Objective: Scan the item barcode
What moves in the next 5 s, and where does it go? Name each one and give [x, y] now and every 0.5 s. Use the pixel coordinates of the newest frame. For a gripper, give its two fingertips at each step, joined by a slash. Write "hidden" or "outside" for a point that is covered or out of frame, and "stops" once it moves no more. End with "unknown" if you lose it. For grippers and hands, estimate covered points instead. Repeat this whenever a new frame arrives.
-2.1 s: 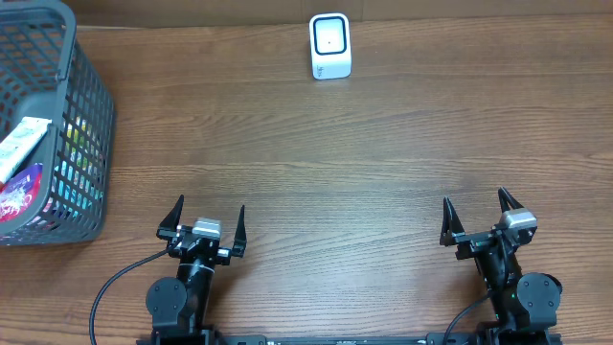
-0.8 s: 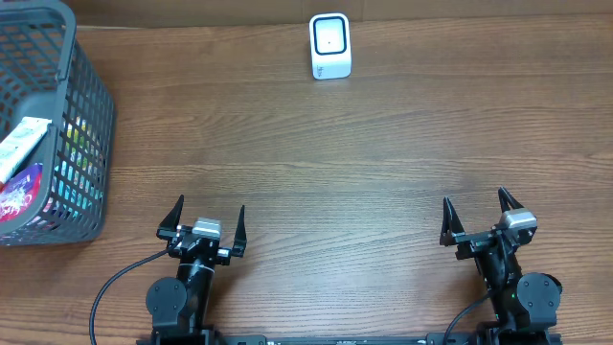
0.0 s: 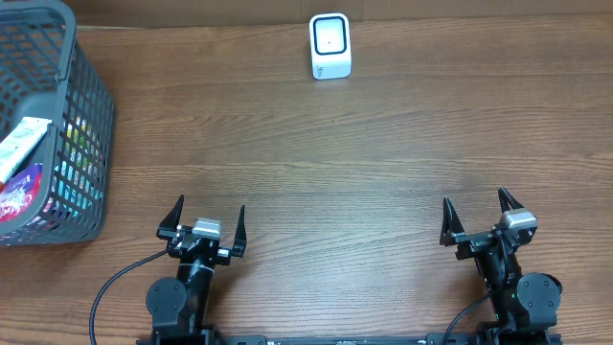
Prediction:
robot's left gripper: [186, 197]/[238, 206] [185, 196]/[237, 206] [161, 202]/[213, 197] [153, 203]/[205, 193] [132, 167]/[191, 157] [112, 92]/[178, 86] [132, 91]/[193, 90] outside/[19, 56] outside/[19, 105] [25, 159]/[59, 123] [53, 164]/[83, 134]
robot's right gripper: [446, 199]/[497, 189] [447, 198]/[499, 189] [447, 198]/[498, 190] [448, 198]/[499, 189] [462, 159]/[519, 150] [459, 123]/[515, 118] [445, 119]/[497, 117] [441, 124]/[491, 122] [438, 133]/[487, 133] stops

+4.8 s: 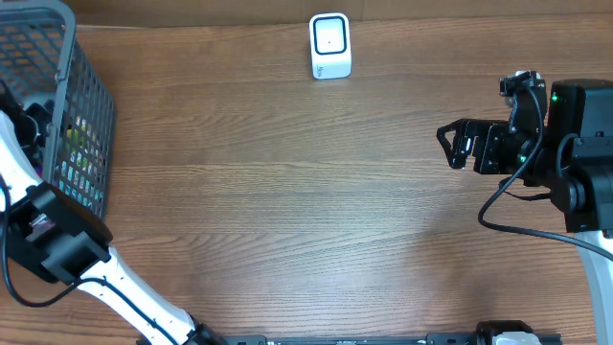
green and yellow snack packet: [76, 144] [77, 148] [75, 149] [38, 127] [34, 65] [252, 103] [290, 146] [340, 147] [361, 166] stops
robot's left gripper: [42, 162]/[74, 130] [66, 162]/[94, 136] [84, 149]/[85, 148] [34, 117]/[35, 117] [47, 63]/[47, 63] [253, 107]/[254, 107] [286, 147]/[286, 147] [348, 151]/[348, 151] [347, 166]/[373, 164] [246, 68]/[279, 59] [10, 143]/[37, 112]

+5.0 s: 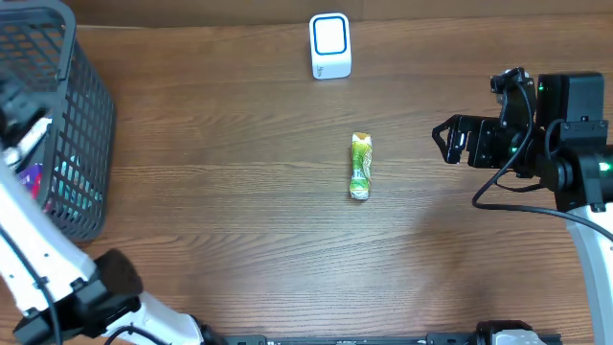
red and purple pack: [19, 195] [19, 195] [21, 195] [23, 196] [35, 184] [67, 153] [98, 123] [169, 139] [300, 223] stops
robot's left gripper: [10, 143]/[37, 112] outside/[1, 162] [7, 205]/[31, 169] [27, 219]/[54, 184] [43, 205]/[43, 204] [2, 175]/[3, 175] outside [216, 101]/[216, 101] [294, 136]/[301, 136] [130, 72]/[174, 54] outside/[8, 127]

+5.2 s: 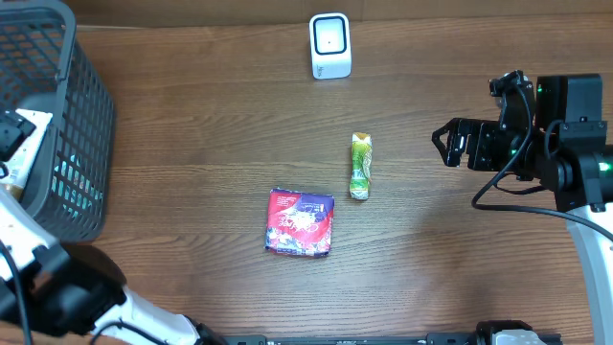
teal packet: [73, 186] [73, 186] [73, 186] [73, 186] [68, 186] [120, 135] [186, 71] [220, 99] [247, 149] [258, 169] [258, 169]
robot's left gripper: outside/[24, 137] [43, 200]/[74, 167] [49, 201]/[79, 171] [66, 206]/[93, 177] [75, 199]/[82, 192] outside [160, 47]/[172, 44] [251, 146]/[261, 146] [245, 161]/[271, 161] [194, 73]/[237, 67] outside

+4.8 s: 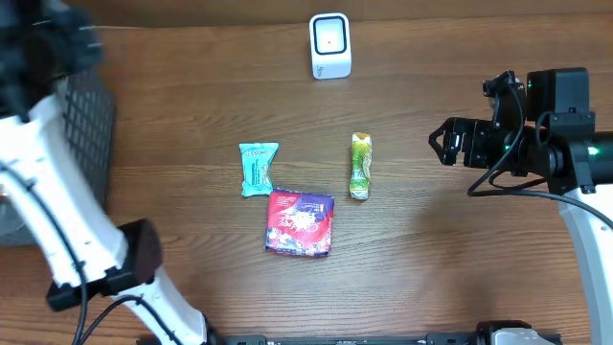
white tube with gold cap: hidden hidden [22, 155] [22, 155] [22, 155] [22, 155] [22, 155] [22, 155] [23, 155] [29, 153] [85, 116]
robot's left gripper: [19, 64]/[78, 41] outside outside outside/[17, 136] [18, 183]/[50, 154] [7, 180]/[45, 148] outside/[37, 144] [1, 163]/[45, 142] [14, 165]/[52, 151] [42, 158]/[43, 157] [34, 92]/[35, 91]

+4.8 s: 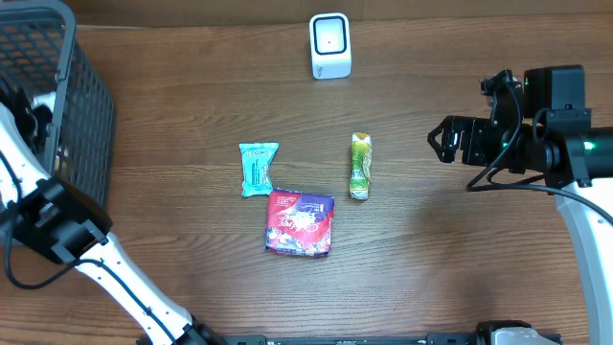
teal packet: [258, 169] [258, 169] [258, 169] [259, 169] [271, 170] [281, 169] stops
white tube with gold cap: [48, 136] [128, 93] [203, 68] [235, 150] [235, 174] stops
robot's left gripper: [57, 141]/[58, 141] [10, 40]/[11, 40] [213, 91]/[214, 91] [236, 159]/[236, 159] [218, 178]/[258, 174] [206, 117]/[253, 111] [194, 89]/[246, 83] stops
robot's right gripper: [429, 139]/[476, 143] [429, 137]/[476, 141] [429, 137]/[475, 141] [429, 135]/[475, 138] [429, 135]/[475, 138] [414, 139]/[451, 146] [370, 156]/[381, 157] [356, 164]/[357, 164] [355, 164]/[356, 164] [355, 171]/[356, 171] [353, 176]/[357, 177]

